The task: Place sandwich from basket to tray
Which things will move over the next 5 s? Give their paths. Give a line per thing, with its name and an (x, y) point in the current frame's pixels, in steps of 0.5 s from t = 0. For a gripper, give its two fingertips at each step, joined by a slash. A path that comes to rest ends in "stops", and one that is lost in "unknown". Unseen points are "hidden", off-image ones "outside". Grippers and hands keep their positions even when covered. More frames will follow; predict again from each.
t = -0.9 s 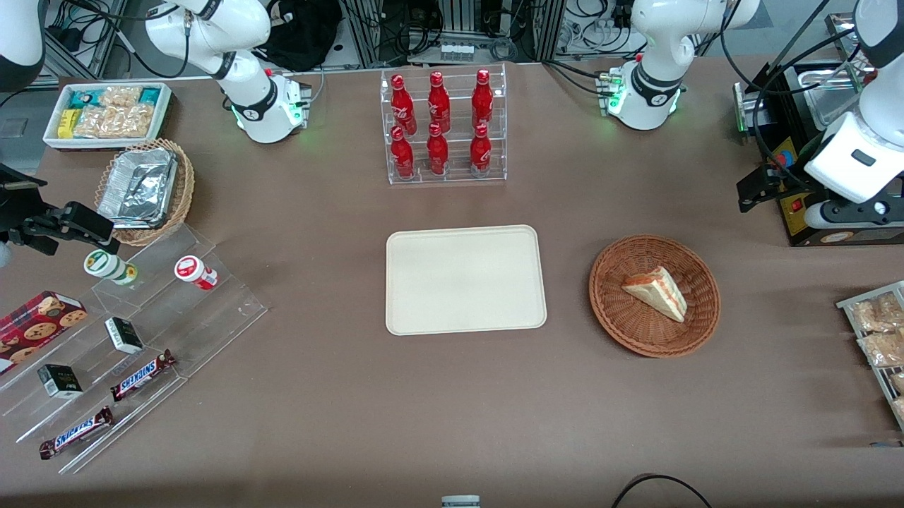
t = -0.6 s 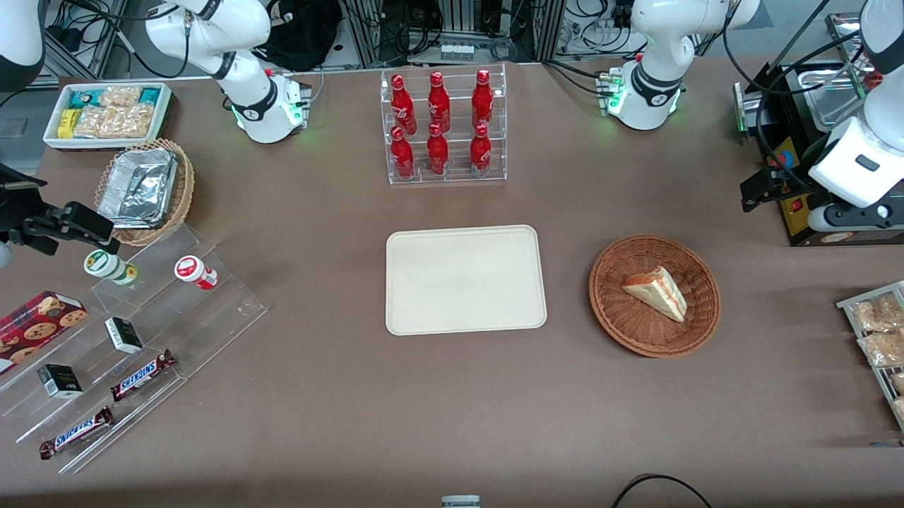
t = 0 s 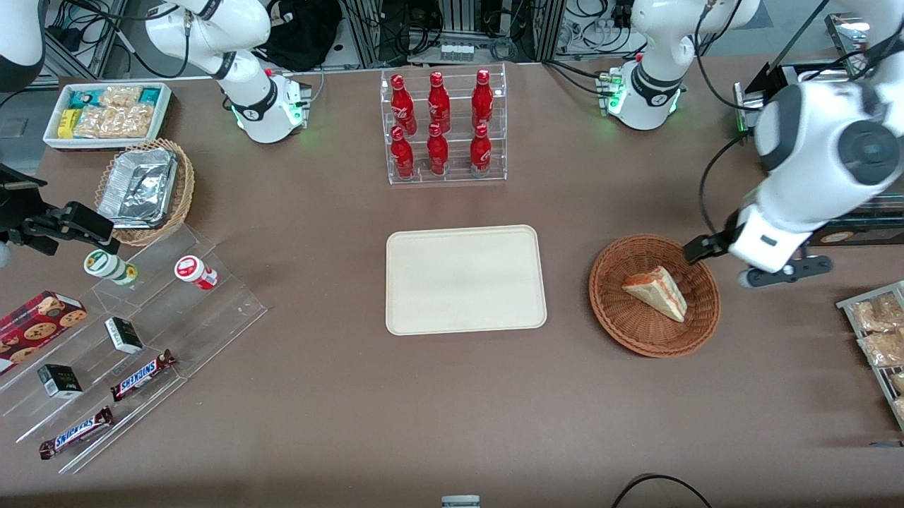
triangular sandwich: (658, 292) (658, 292) (658, 292) (658, 292) (663, 291) (666, 290) (618, 278) (519, 277) (487, 276) (466, 276) (463, 277)
gripper: (690, 261)/(735, 251) (663, 281)/(685, 251) (656, 288)/(672, 255) (648, 293)/(663, 260) (649, 288)/(657, 270) (667, 278)/(669, 274) (612, 258)/(615, 254) (508, 244)/(513, 243) (466, 247)/(470, 246) (463, 255)/(468, 254) (446, 252)/(474, 248)

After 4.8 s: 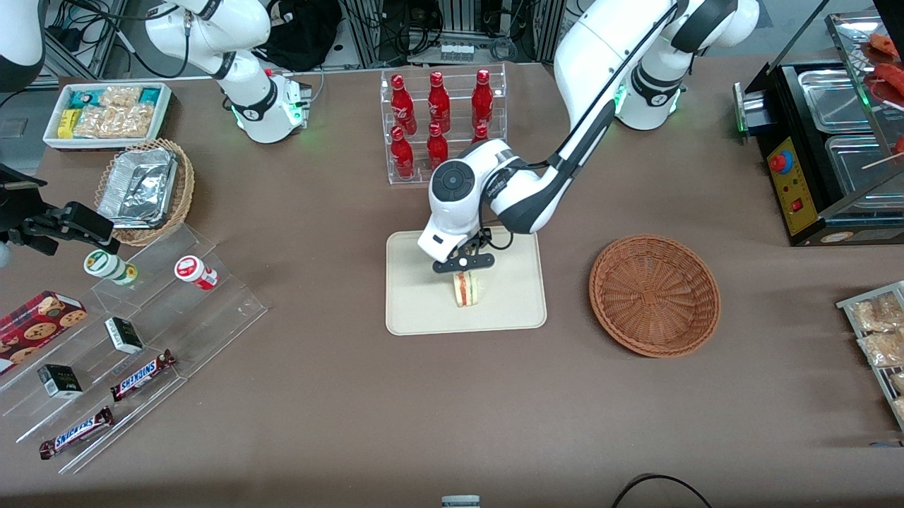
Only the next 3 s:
gripper: (452, 254)/(469, 251) (469, 239)/(511, 229) (592, 218)/(643, 203) (695, 187)/(753, 176) (751, 177)/(812, 172) (756, 178)/(819, 174) (763, 195)/(825, 192)

